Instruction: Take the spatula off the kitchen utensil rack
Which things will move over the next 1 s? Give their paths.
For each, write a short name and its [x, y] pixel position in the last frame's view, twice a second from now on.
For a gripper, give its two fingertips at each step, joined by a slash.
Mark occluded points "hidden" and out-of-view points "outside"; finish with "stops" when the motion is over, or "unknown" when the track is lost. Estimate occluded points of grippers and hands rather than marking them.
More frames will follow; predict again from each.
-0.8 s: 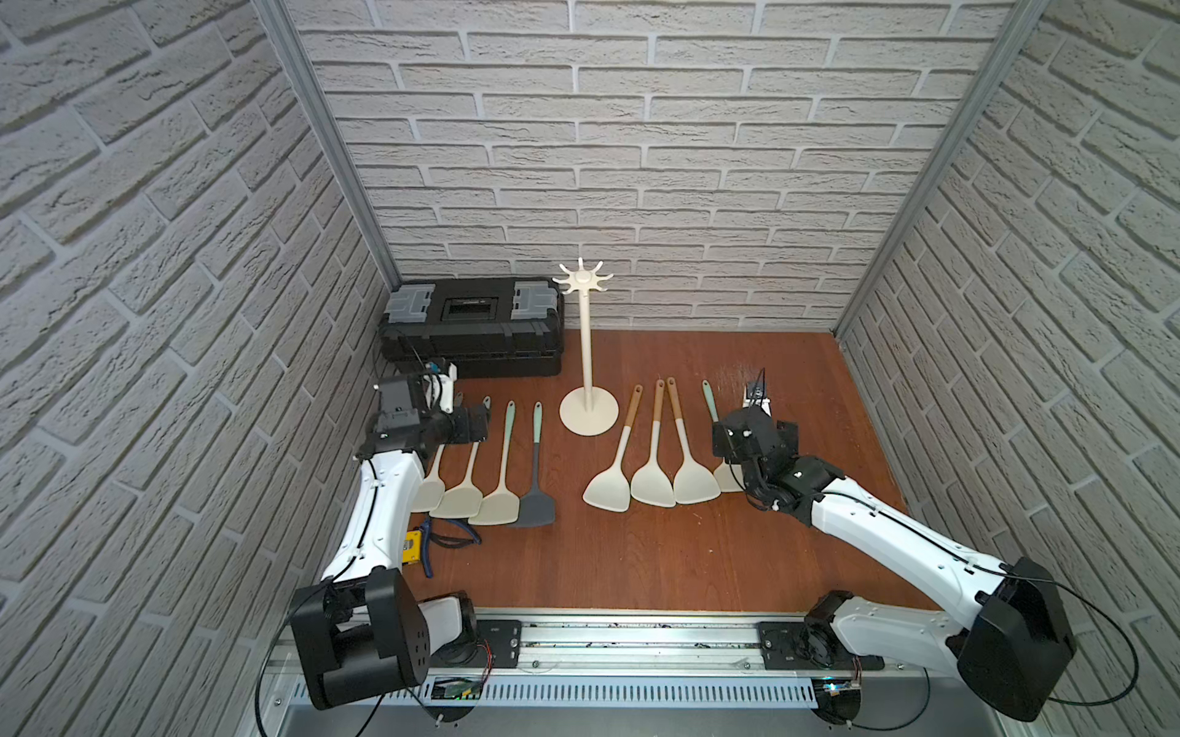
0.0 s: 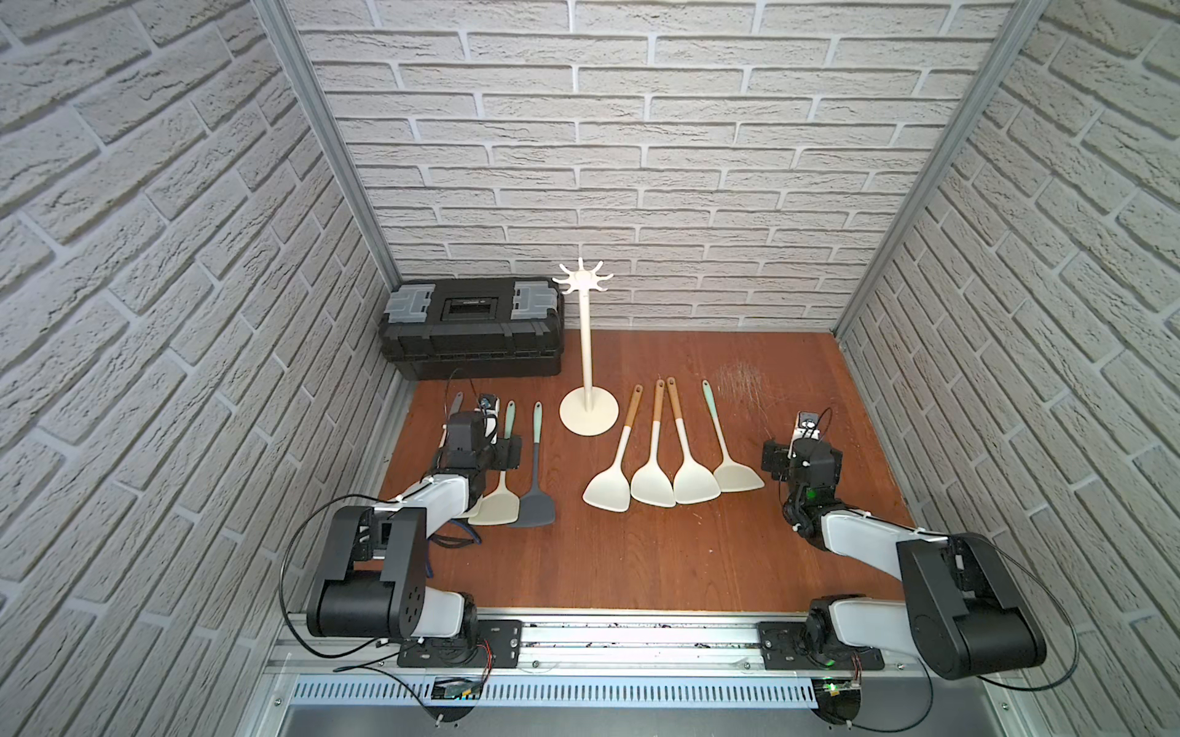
robot's left gripper: [471, 435]/[513, 440] [448, 436]/[490, 433] [448, 430]/[491, 427]
robot's right gripper: [772, 441]/[819, 446] [749, 428]/[793, 428] [748, 429]/[791, 429]

